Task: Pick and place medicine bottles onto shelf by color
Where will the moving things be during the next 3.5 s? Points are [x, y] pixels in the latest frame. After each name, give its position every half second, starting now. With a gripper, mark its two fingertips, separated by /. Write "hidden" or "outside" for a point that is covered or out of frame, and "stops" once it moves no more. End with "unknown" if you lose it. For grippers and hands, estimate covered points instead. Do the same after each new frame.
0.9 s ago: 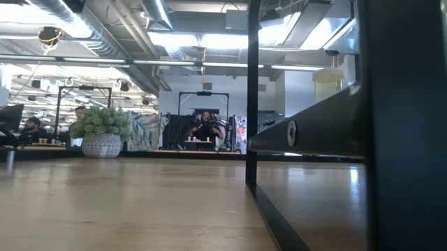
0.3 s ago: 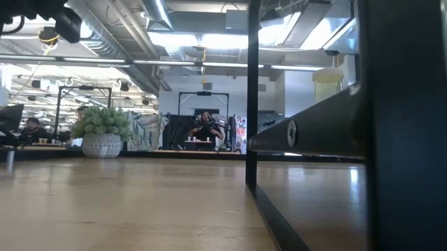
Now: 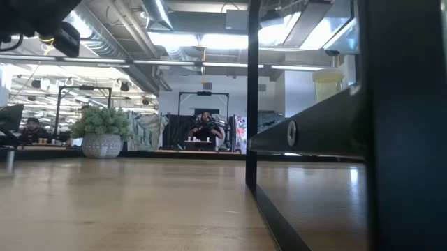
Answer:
robot's left gripper: outside outside outside [73, 4]/[71, 3] stops

